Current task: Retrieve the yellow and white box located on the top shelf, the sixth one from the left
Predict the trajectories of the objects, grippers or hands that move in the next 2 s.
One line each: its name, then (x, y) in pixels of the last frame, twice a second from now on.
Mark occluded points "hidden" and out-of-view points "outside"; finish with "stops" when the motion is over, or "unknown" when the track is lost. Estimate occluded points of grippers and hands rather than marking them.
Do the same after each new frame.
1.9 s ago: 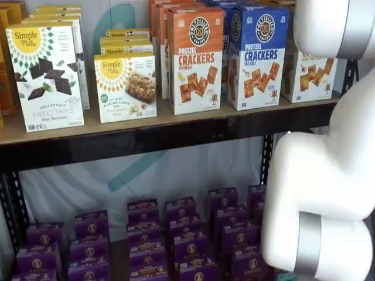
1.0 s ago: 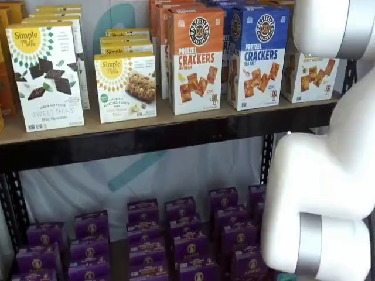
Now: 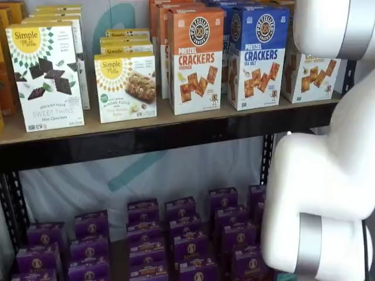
yellow and white pretzel cracker box: (313, 55) (314, 55) (317, 55) (322, 56) (332, 64)

